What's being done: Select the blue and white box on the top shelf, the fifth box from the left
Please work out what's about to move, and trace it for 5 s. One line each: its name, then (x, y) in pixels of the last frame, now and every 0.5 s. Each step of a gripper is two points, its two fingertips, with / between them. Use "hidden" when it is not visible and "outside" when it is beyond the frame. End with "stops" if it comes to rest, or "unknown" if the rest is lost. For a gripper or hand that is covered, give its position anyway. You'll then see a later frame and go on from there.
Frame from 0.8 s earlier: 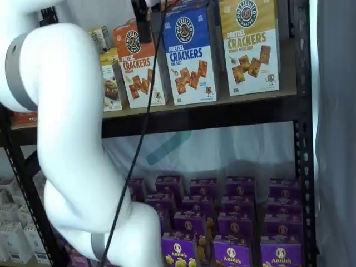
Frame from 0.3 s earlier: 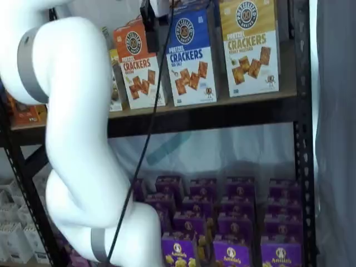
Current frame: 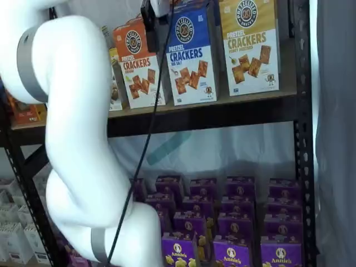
robot gripper: (154, 51)/(164, 39) (149, 43)/(160, 32) (147, 32)/(158, 19) (149, 25)/(160, 11) (157, 26)/(167, 11) (165, 26)/(174, 11) (171, 28)/(180, 13) (176, 32)/(184, 18) (178, 34)/(185, 21) (179, 38)/(186, 26) (179, 39)/(185, 30)

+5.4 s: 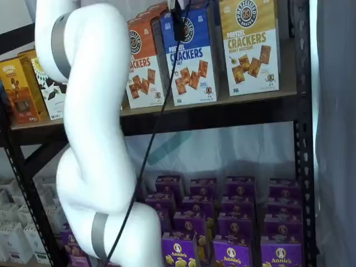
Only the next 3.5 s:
blue and white pretzel crackers box: (190, 56) (190, 56) (188, 56) (186, 57) (180, 60) (175, 70) (175, 82) (176, 88)
robot gripper: (180, 40)/(185, 33) (179, 39)/(184, 34) (177, 39)/(181, 34) (174, 38)/(179, 34) (167, 41)/(173, 37) (161, 50)/(167, 45) (160, 62)/(166, 57) (161, 68)/(167, 62)

